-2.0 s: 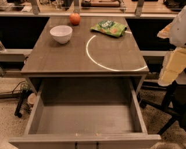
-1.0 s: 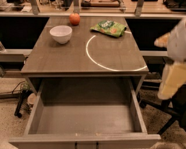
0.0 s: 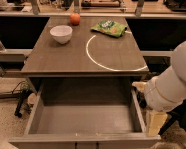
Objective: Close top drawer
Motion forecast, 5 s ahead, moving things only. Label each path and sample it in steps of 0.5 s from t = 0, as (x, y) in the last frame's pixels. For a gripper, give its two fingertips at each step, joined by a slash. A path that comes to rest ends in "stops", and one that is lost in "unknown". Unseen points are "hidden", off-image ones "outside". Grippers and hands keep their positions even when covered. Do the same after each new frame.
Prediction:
gray top drawer: (86, 114) (86, 114) (86, 114) (86, 114) (86, 114) (86, 109) (86, 105) (86, 106) (87, 104) (87, 101) (87, 99)
robot gripper with yellow fingers: (133, 84)/(151, 135) (128, 97)/(146, 146) (126, 107)/(142, 148) (120, 111)/(132, 148) (114, 115)/(121, 148) (111, 121)/(114, 137) (108, 117)/(110, 130) (107, 118)/(109, 131) (103, 115)/(105, 127) (101, 111)/(101, 122) (98, 107)/(98, 116)

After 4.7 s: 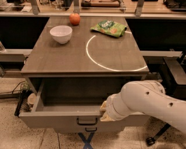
robot gripper with yellow fingers: (100, 109)/(101, 120) (96, 105)/(97, 114) (97, 103)/(98, 116) (100, 101)/(101, 120) (107, 96)/(111, 130) (116, 97)/(122, 139) (125, 113)/(129, 140) (130, 123)/(132, 140) (127, 124)/(128, 138) (124, 124)/(125, 136) (121, 119)/(121, 129)

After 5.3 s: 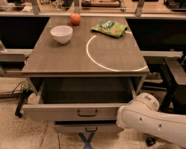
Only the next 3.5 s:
gray top drawer: (87, 97) (87, 94) (87, 91) (87, 88) stops
robot gripper with yellow fingers: (118, 115)/(118, 123) (115, 108)/(114, 115) (111, 100)/(111, 108) (109, 95)/(108, 102) (108, 94)/(108, 101) (117, 98)/(115, 105) (130, 102)/(128, 109) (138, 99)/(135, 108)

